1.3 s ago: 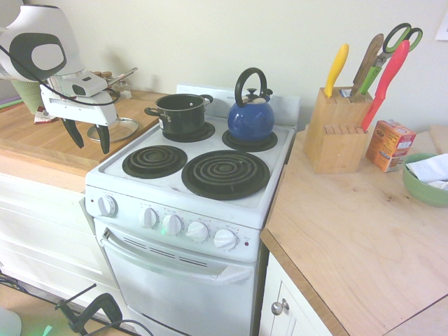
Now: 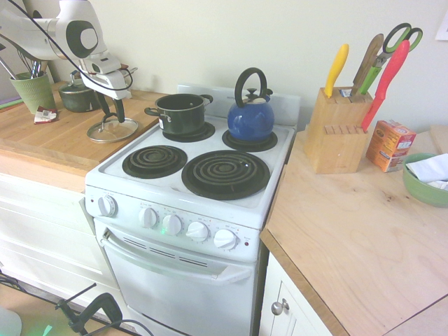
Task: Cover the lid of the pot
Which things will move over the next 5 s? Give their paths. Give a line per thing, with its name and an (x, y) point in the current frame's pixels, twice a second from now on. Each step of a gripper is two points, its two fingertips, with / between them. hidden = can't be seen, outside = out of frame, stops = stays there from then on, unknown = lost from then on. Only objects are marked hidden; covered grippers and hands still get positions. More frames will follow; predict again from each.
glass pot lid: (113, 129) (113, 129) (113, 129) (113, 128) (115, 122) (122, 100) (142, 93) (168, 92) (181, 93) (181, 96) (180, 98)
gripper: (121, 121)/(108, 115) (124, 122)/(111, 116) (119, 122)/(111, 118) (117, 122)/(114, 121) (116, 116)/(116, 116) (119, 87)/(119, 87) (159, 81)/(159, 81) (177, 83)/(177, 83) (186, 85)/(186, 85) (186, 87)/(186, 87) (185, 90)/(185, 90)

